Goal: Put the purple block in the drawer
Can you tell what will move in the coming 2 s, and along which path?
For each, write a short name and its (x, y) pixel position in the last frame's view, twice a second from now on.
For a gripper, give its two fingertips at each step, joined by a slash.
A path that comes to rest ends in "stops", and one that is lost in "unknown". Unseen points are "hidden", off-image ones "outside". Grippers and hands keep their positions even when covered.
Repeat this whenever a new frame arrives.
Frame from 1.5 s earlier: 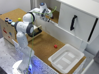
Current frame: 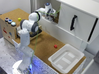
dark purple block: (52, 18) (51, 17) (50, 16) (45, 16) (38, 19)
gripper: (54, 16)/(50, 15) (53, 16)/(50, 15) (51, 15)/(50, 15) (46, 16)/(45, 15) (40, 18)/(38, 18)

